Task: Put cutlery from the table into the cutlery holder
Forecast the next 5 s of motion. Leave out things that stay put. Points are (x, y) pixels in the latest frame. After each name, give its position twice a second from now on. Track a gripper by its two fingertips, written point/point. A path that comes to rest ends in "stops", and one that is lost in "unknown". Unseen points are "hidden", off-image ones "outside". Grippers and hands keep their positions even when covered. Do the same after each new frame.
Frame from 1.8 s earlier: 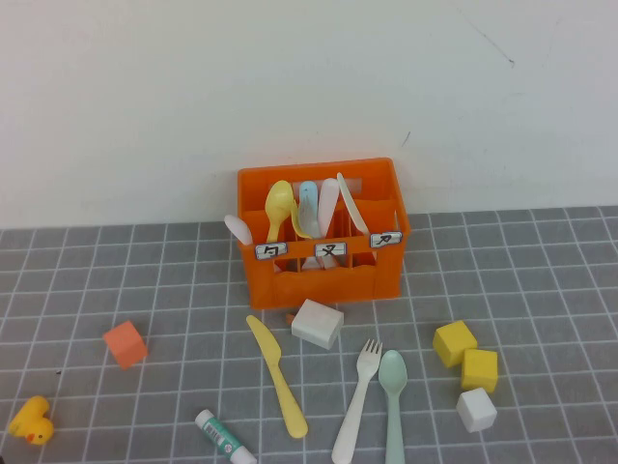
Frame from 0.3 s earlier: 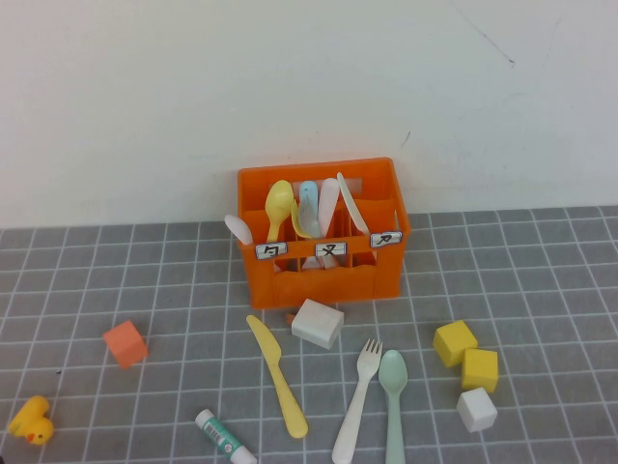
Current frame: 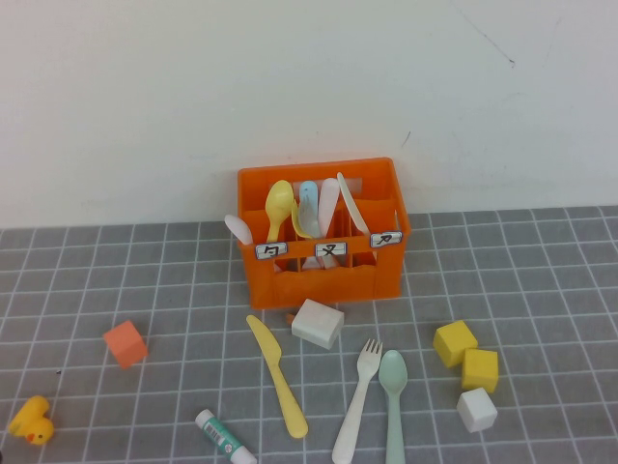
robot's left gripper: outside outside outside outside (87, 460)/(87, 460) (223, 425)/(223, 425) (267, 392)/(267, 392) (274, 392)/(308, 387) (249, 416)/(283, 414) (261, 415)/(276, 414) (252, 420)/(266, 420)

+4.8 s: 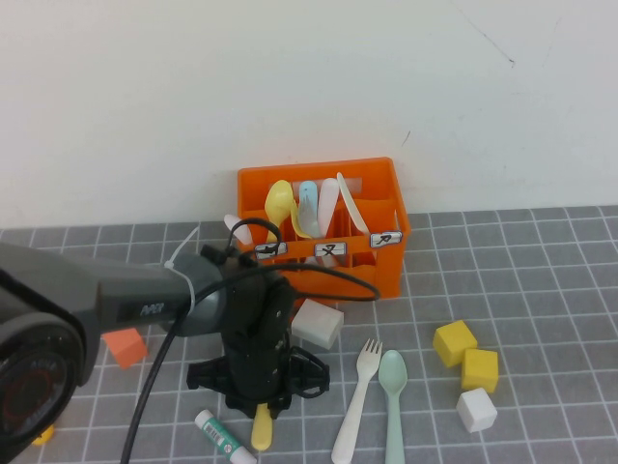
yellow plastic knife: (267, 385) (268, 346) (272, 335) (280, 397) (280, 397) (280, 397) (274, 400) (263, 405) (259, 373) (251, 287) (289, 198)
green and white glue stick: (226, 438) (214, 444) (205, 450) stops
robot's left gripper: (259, 416)/(273, 415) (253, 393)/(268, 392) (264, 302)/(268, 301) (252, 313)/(252, 313) (257, 394)/(263, 392) (279, 423)/(314, 412) (234, 432)/(269, 430) (254, 430)/(267, 429) (250, 414)/(263, 414) (251, 331)/(266, 330) (266, 213)/(281, 213)

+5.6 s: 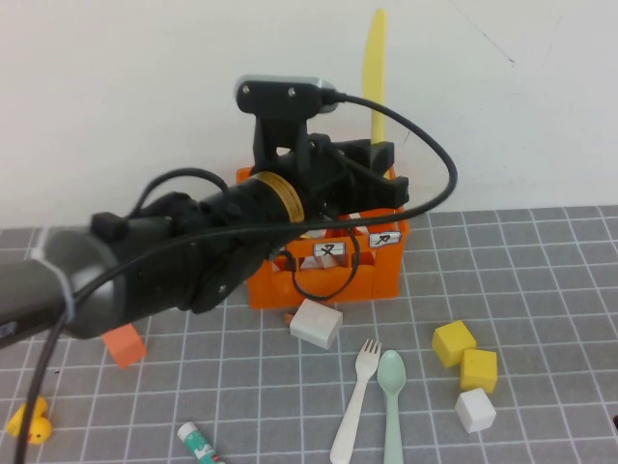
yellow plastic knife: (377, 100) (348, 92) (354, 124) (361, 157) (372, 182) (382, 207) (386, 217) stops
robot's left gripper: (380, 154)/(393, 155) (357, 139)/(369, 138) (361, 154)/(372, 155) (364, 189)/(375, 191) (363, 205)/(388, 211) (331, 91)/(332, 91) outside outside outside stops
robot's right gripper: outside outside outside outside outside (615, 422)/(615, 422) (582, 387)/(582, 387) (432, 387)/(432, 387) (382, 425)/(405, 410) (362, 414)/(390, 398) (391, 413)/(401, 403)

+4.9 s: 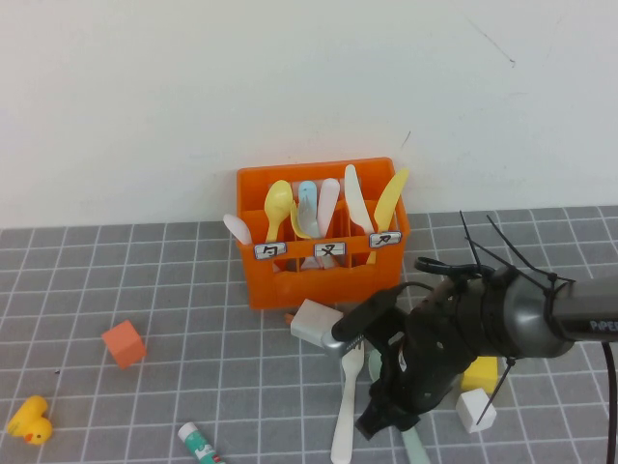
pale green plastic spoon: (398, 412) (387, 357) (328, 224) (267, 155) (244, 180) (263, 234) stops
white plastic fork: (348, 400) (343, 399) (343, 399) (343, 399) (343, 399) (343, 399) (343, 399) (343, 399) (344, 400) (353, 405) (364, 406)
robot's right gripper: (387, 416)/(404, 400) (390, 393)/(398, 386) (311, 183)/(321, 176) (256, 147)/(266, 141) (230, 171)/(239, 166) (226, 195)/(255, 173) (293, 192)/(294, 191) (323, 387)/(342, 375) (331, 429)/(365, 409) (344, 430)/(377, 405) (356, 426)/(386, 399)

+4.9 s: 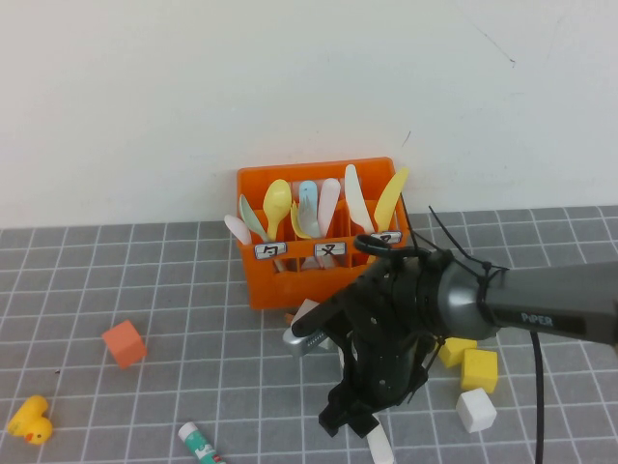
white plastic fork: (364, 406) (364, 406) (357, 399) (349, 390) (315, 316) (264, 177) (273, 121) (298, 161) (309, 182) (315, 222) (315, 222)
robot's right gripper: (356, 427)/(387, 399) (350, 426)/(376, 404) (354, 424)/(364, 415) (351, 418)/(361, 408) (320, 341)/(331, 331) (275, 187)/(286, 174) (275, 138)/(287, 129) (299, 177)/(310, 170) (310, 194)/(320, 187) (300, 186)/(330, 167) (416, 17)/(417, 16)

